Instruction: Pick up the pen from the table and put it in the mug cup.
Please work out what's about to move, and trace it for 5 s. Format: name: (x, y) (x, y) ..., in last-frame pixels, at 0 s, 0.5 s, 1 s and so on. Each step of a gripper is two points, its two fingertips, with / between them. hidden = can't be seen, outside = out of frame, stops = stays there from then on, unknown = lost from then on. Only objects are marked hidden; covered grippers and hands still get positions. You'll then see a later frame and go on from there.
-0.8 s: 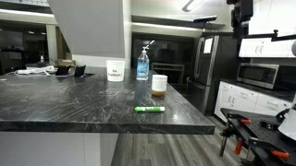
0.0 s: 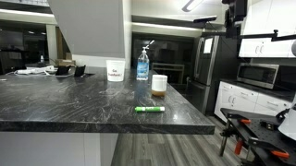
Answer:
green marker pen: (150, 109) (150, 109) (150, 109) (150, 109) (150, 109) (150, 109) (150, 109) (149, 106) (149, 102) (154, 87) (157, 68)
gripper: (228, 38)/(236, 35) (191, 51)/(197, 52) (168, 76)/(175, 81) (154, 91)/(162, 99) (149, 101)/(155, 110) (146, 100)/(152, 109) (142, 103)/(146, 110) (139, 107)/(141, 112) (139, 105)/(140, 107) (145, 86)/(146, 87) (149, 64)/(150, 65)

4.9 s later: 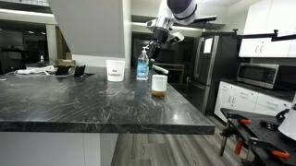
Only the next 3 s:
green marker pen: (158, 68) (154, 63) (153, 66) (152, 71) (156, 78) (160, 83) (160, 83)
gripper: (149, 66)/(150, 67) (147, 60)/(148, 60) (144, 62)/(145, 63) (144, 66)/(145, 66) (145, 66)/(146, 67) (148, 66)/(151, 69) (154, 61)/(157, 66)

